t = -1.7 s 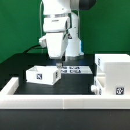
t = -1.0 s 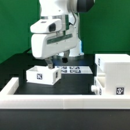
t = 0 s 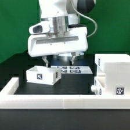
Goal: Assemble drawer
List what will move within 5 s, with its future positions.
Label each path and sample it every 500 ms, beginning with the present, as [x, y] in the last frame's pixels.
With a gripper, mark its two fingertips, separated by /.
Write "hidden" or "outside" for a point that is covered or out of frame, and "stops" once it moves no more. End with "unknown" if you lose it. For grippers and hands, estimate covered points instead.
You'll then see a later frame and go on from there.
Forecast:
white drawer with knob: [43, 75] [43, 75] [43, 75] [43, 75] [45, 75] [54, 75] [67, 70] [68, 71] [70, 72] [75, 73] [79, 74]
gripper: [49, 67]/[67, 65] [49, 70]/[67, 70] [51, 76]/[68, 76] [53, 78]/[63, 77] [58, 78]/[59, 77] [68, 76]/[69, 76] [80, 70]/[81, 70] [75, 70]/[76, 70] [75, 69]/[76, 69] [75, 70]/[75, 70] [75, 71]/[75, 71]

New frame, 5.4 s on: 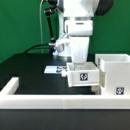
white drawer with knob: [82, 74] [85, 76] [87, 77] [90, 76] [93, 76] [93, 76] [93, 76] [93, 76] [93, 76] [93, 76] [96, 76]
gripper: [77, 72]/[77, 71] [79, 73]/[79, 72] [81, 73]/[81, 73] [84, 73]/[84, 73] [87, 73]/[87, 73] [89, 71]/[88, 67] [83, 62]/[81, 58] [76, 60]/[75, 55] [69, 71]/[68, 64] [73, 78]/[72, 70] [75, 79]/[73, 71]

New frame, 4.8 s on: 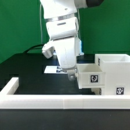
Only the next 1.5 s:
white drawer with knob: [93, 76] [100, 76] [101, 76] [114, 76]
gripper: [72, 78]/[71, 71] [83, 80]/[79, 72] [85, 81]/[82, 72] [97, 79]/[94, 71]

